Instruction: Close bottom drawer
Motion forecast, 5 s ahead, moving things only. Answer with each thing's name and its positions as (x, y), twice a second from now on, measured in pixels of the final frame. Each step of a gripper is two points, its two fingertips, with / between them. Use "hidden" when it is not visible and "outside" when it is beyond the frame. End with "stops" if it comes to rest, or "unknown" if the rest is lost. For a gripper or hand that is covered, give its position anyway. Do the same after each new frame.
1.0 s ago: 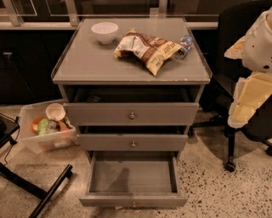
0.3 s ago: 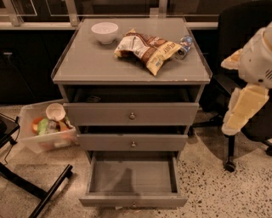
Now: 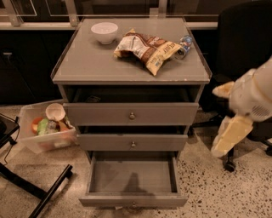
robot gripper with yellow fingers: (213, 91)/(216, 155) (200, 116)/(198, 171) (199, 114)/(195, 169) (192, 134)/(190, 178) (186, 153)/(185, 186) (178, 175)/(178, 189) (174, 189)/(174, 192) (173, 190)/(174, 193) (173, 192)/(174, 195) (172, 197)/(172, 200) (169, 201)/(170, 204)

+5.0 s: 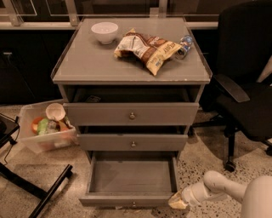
gray wooden drawer: (134, 178) (134, 178) (134, 177) (134, 174) (134, 167) (134, 161) (134, 161) (134, 159) (134, 158) (134, 152) (134, 146)
robot gripper with yellow fingers: (169, 201)/(170, 204) (165, 202)/(166, 205) (163, 202)/(164, 205) (163, 199)/(163, 210) (163, 189)/(163, 211) (163, 181)/(163, 208) (161, 181)/(160, 204) (156, 181)/(156, 189) (154, 178)/(154, 181) (154, 170)/(153, 184) (155, 162)/(153, 187)

